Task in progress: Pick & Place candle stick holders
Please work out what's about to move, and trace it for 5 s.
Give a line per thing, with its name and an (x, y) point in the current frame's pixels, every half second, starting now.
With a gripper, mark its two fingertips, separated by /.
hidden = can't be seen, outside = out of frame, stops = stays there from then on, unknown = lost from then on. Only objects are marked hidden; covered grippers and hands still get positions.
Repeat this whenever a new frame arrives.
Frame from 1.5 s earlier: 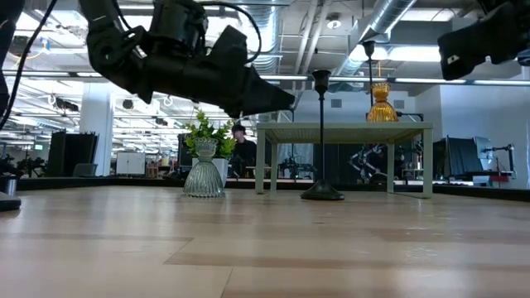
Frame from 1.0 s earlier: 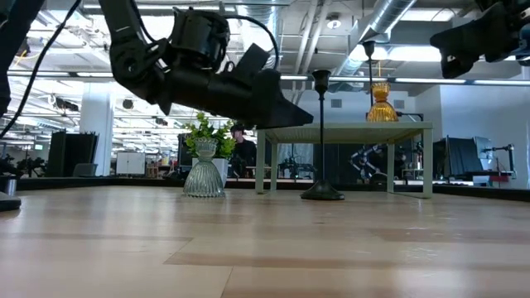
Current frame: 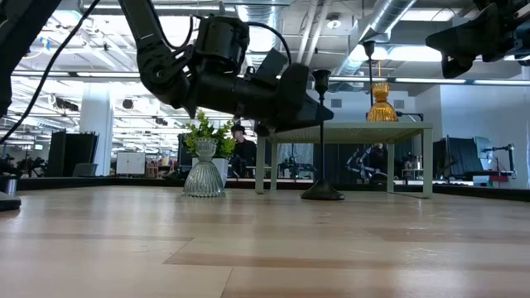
tall black candlestick holder: (322, 136) (323, 136) (324, 136) (311, 78) (296, 45) (296, 49) (315, 62) (320, 80) (320, 83) (321, 86) (321, 88)
robot's left gripper: (322, 120)/(332, 114) (324, 119)/(330, 115) (329, 115)/(329, 114) (318, 54)/(318, 53) (292, 18)/(293, 17) (297, 30)/(297, 30) (322, 49)/(322, 49) (324, 73)/(324, 73) (324, 74)/(325, 73) (323, 75)/(325, 73) (321, 67)/(325, 62)
robot's right gripper: (427, 43)/(427, 43) (427, 43)/(427, 43) (427, 43)/(427, 43) (428, 43)/(428, 43) (424, 34)/(424, 34) (407, 43)/(407, 43) (399, 48)/(399, 48) stops

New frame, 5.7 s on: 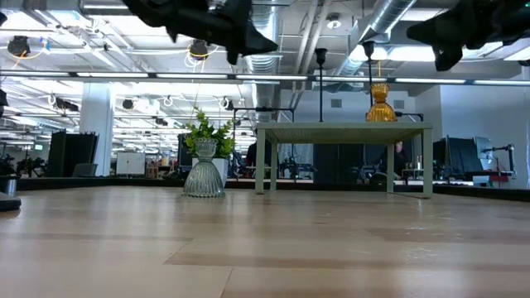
robot's left gripper: (276, 47)/(276, 47) (279, 77)/(279, 77) (290, 91)/(290, 91) (273, 51)/(273, 51) (232, 43)/(232, 43) (227, 39)/(227, 39) stops
robot's right gripper: (408, 34)/(408, 34) (378, 29)/(378, 29) (347, 27)/(347, 27) (301, 54)/(301, 54) (235, 52)/(235, 52) (260, 64)/(260, 64) (276, 93)/(276, 93) (280, 101)/(280, 101) (291, 102)/(291, 102) (299, 103)/(299, 103) (289, 105)/(289, 105)

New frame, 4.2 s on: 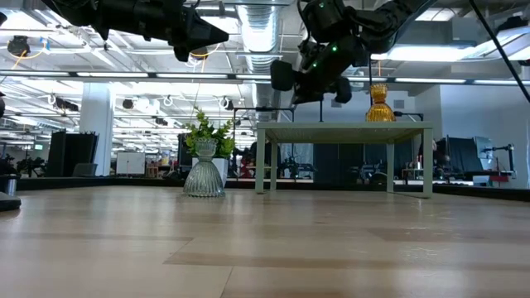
tall black candlestick holder: (321, 89) (321, 89) (321, 89) (321, 89) (321, 89) (323, 88) (327, 89) (330, 90) stops
robot's left gripper: (228, 37)/(228, 37) (228, 37)/(228, 37) (228, 37)/(228, 37) (228, 37)/(228, 37) (228, 37)/(228, 37) (228, 37)/(228, 37) (228, 37)/(228, 37) (228, 38)/(228, 38) (228, 38)/(228, 38) (228, 38)/(228, 38) (220, 55)/(220, 55)
robot's right gripper: (293, 102)/(293, 102) (303, 104)/(303, 104) (281, 101)/(281, 101) (295, 106)/(295, 106) (303, 108)/(303, 108) (310, 108)/(310, 108) (314, 109)/(314, 109) (318, 109)/(318, 109) (315, 108)/(315, 108) (290, 71)/(290, 71) (313, 23)/(313, 23)

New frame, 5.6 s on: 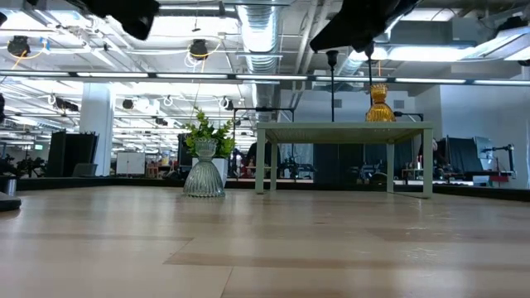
robot's left gripper: (154, 4)/(153, 4) outside (67, 20)/(67, 20) outside outside (34, 32)/(33, 31) outside (82, 59)/(81, 59) (12, 97)/(11, 97) outside outside

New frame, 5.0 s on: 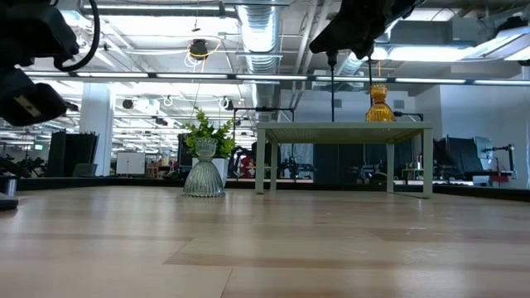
short black candlestick holder: (0, 161) (0, 163) (25, 146) (67, 116) (109, 87) (170, 78) (236, 74) (274, 77) (286, 83) (287, 91) (289, 94)
robot's left gripper: outside outside outside outside (116, 73)/(115, 71) (211, 45)/(211, 44) (253, 50)/(254, 49) (286, 61)/(286, 60) (292, 75)/(292, 74) (292, 86)/(292, 85) (293, 92)/(294, 91)
robot's right gripper: (313, 49)/(313, 49) (312, 48)/(312, 48) (312, 49)/(312, 49) (312, 49)/(312, 49) (340, 44)/(340, 44) (364, 68)/(364, 68) (389, 33)/(389, 33) (405, 59)/(405, 59) (413, 78)/(413, 78) stops

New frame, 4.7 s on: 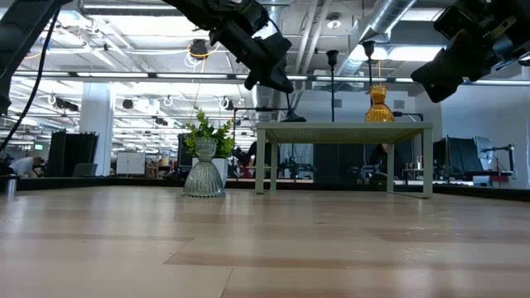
robot's left gripper: (293, 90)/(293, 90) (293, 92)/(294, 91) (297, 97)/(298, 96) (297, 101)/(298, 100) (293, 90)/(297, 88) (288, 49)/(291, 46) (293, 60)/(293, 60) (294, 92)/(294, 92) (301, 110)/(301, 110) (298, 107)/(298, 107) (302, 103)/(302, 103)

